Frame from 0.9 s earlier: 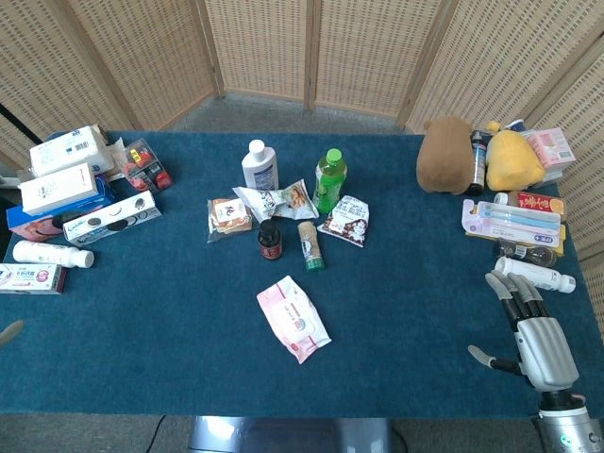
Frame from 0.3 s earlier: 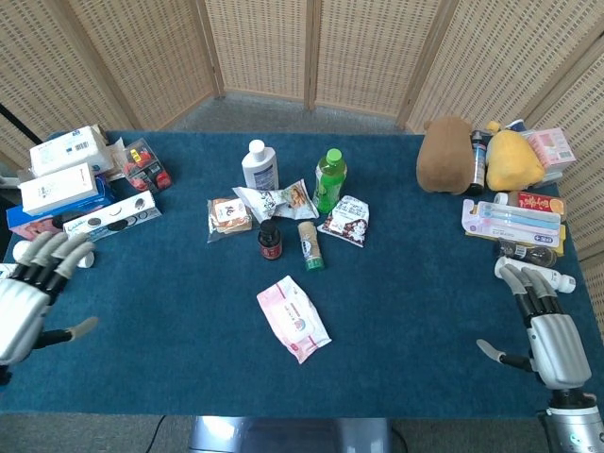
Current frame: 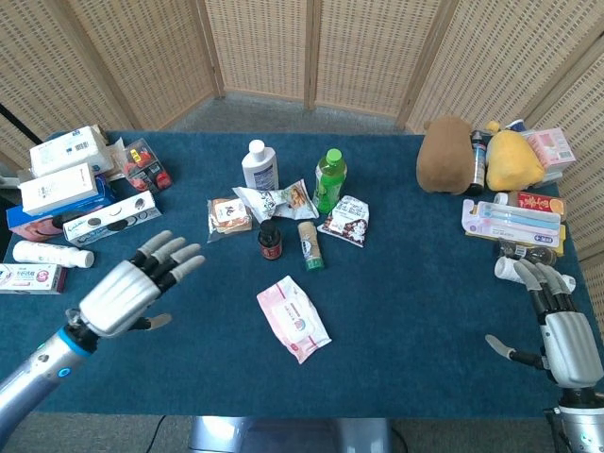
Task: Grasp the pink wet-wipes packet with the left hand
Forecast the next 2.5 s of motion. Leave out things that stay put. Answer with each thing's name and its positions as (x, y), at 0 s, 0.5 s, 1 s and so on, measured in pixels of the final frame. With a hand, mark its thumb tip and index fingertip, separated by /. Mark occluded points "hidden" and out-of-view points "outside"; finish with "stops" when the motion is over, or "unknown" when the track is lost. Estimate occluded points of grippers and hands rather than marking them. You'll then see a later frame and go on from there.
pink wet-wipes packet: (293, 319) (293, 319) (293, 319) (290, 320) (275, 321) (264, 300)
left robot hand: (170, 318)/(203, 259) (275, 323)/(311, 308) (296, 327)/(327, 315) (293, 336)/(327, 326) (279, 337)/(303, 331) (271, 319)/(297, 310)
right robot hand: (487, 337)/(516, 264) (494, 332)/(528, 259) (499, 329)/(538, 257) (506, 327)/(550, 253) stops

